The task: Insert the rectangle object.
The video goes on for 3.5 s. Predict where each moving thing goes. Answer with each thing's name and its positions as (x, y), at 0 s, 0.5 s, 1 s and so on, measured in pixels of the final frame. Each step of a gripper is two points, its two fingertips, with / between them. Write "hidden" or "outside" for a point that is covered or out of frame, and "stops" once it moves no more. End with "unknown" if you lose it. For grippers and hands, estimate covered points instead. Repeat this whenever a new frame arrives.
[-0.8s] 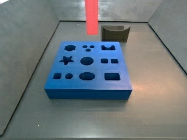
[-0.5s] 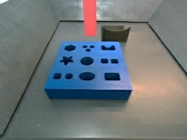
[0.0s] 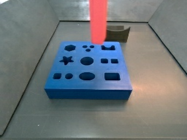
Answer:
red rectangular peg: (98, 11) (111, 19) (111, 26) (112, 33) (112, 40) (112, 47) (112, 53) (112, 58)
robot gripper: outside outside outside outside (120, 30)/(115, 24) (120, 38)/(115, 31) (119, 46)/(116, 39) (119, 52)/(116, 45)

